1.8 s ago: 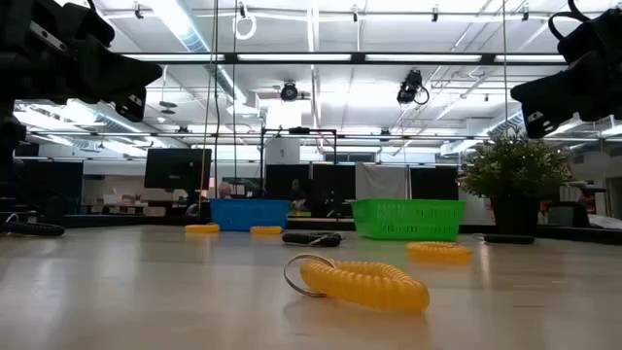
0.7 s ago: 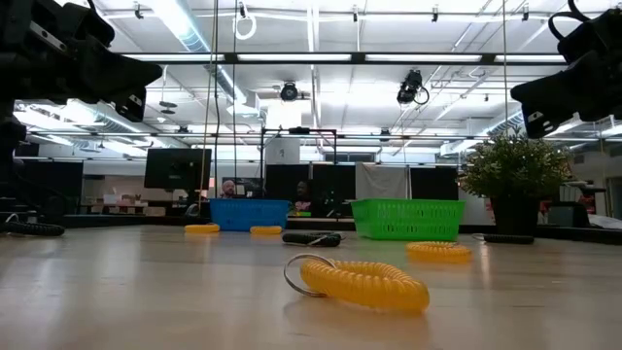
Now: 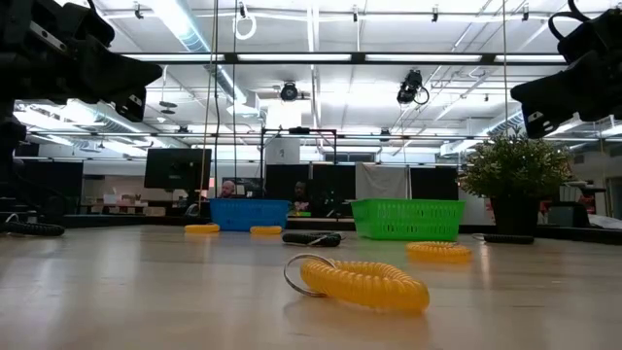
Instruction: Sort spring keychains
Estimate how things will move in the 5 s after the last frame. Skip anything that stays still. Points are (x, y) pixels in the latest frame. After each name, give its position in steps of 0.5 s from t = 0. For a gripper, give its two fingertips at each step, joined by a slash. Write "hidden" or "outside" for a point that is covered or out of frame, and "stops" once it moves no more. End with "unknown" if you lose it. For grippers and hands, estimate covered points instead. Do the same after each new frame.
robot's left gripper: (162, 73)/(162, 73) (162, 73)/(162, 73) (162, 73)/(162, 73) (173, 82)/(173, 81) (178, 66)/(178, 66) (166, 14)/(166, 14) outside outside outside outside (177, 19)/(177, 19)
robot's right gripper: (513, 95)/(512, 96) (513, 95)/(512, 96) (513, 95)/(512, 96) (513, 93)/(512, 94) (501, 53)/(500, 53) outside outside outside outside outside outside

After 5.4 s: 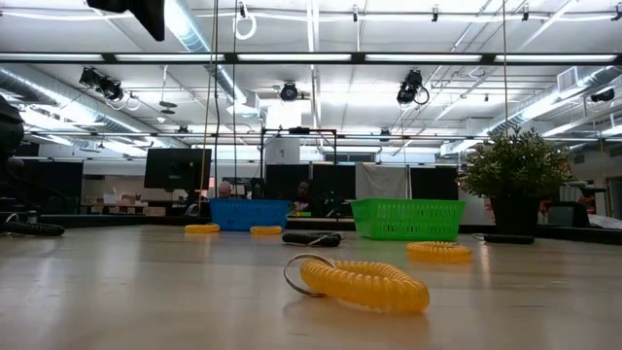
black spring keychain: (34, 228) (34, 228) (34, 228) (34, 228) (34, 228) (34, 229) (34, 229) (34, 229) (68, 216) (191, 113) hidden
robot's left gripper: (160, 41)/(160, 41) (93, 101)/(108, 102) (34, 165)/(65, 168) (89, 182)/(109, 180) (75, 187)/(63, 180) (30, 216)/(19, 218) (39, 233)/(30, 234) (37, 234)/(34, 234) (87, 210)/(87, 210) (202, 104)/(202, 103) outside

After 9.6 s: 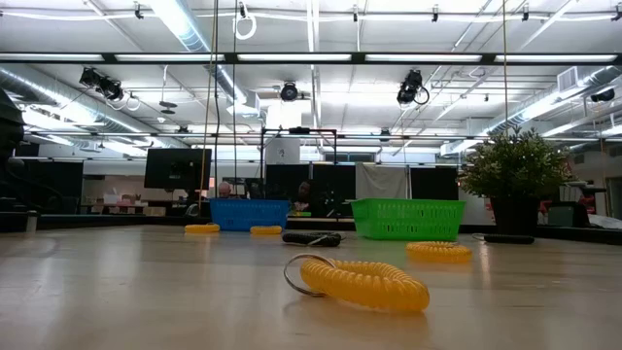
black spring keychain: hidden hidden hidden hidden hidden hidden hidden hidden hidden (385, 176) (390, 213)
robot's left gripper: outside outside outside outside outside outside outside outside outside (263, 4)/outside (262, 5)/outside
robot's right gripper: outside outside outside outside outside outside outside outside (387, 97)/(387, 97) (401, 171)/(401, 171) (401, 200)/(401, 200)

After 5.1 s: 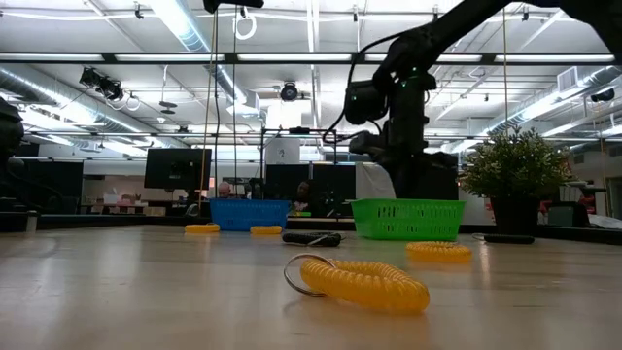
black spring keychain: (506, 238) (506, 238) (506, 238) (506, 238) (506, 238) (506, 238) (506, 238) (506, 238) (507, 238) (510, 225) (454, 115)
robot's left gripper: (262, 6)/outside (261, 7)/outside (260, 8)/outside (260, 7)/outside (267, 2)/outside (269, 0)/outside (269, 0)/outside (269, 0)/outside (269, 0)/outside (269, 0)/outside outside
robot's right gripper: (402, 206)/(402, 206) (391, 216)/(392, 216) (387, 203)/(404, 207) (434, 102)/(448, 112) (494, 82)/(503, 83) (512, 152)/(514, 152) (513, 208)/(521, 209) (515, 232)/(532, 234) (521, 248)/(539, 250) (535, 240)/(536, 240) (469, 121)/(469, 121)

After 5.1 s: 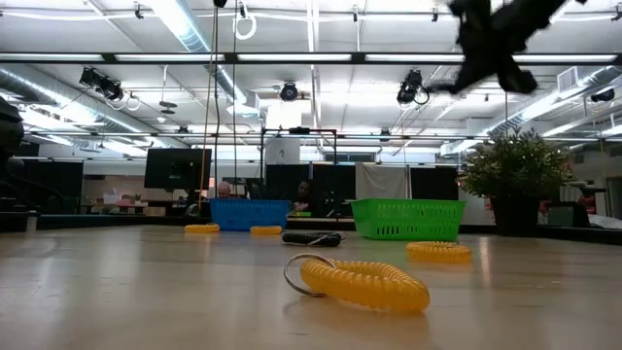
black spring keychain: (440, 88) hidden hidden (422, 32) (423, 110) (423, 188) (425, 227) stops
robot's right gripper: (449, 87)/(449, 87) outside outside (372, 42)/(372, 42) (398, 137)/(398, 137) (418, 176)/(418, 176) (427, 206)/(430, 206) (416, 193)/(437, 195) (421, 87)/(435, 102) outside outside

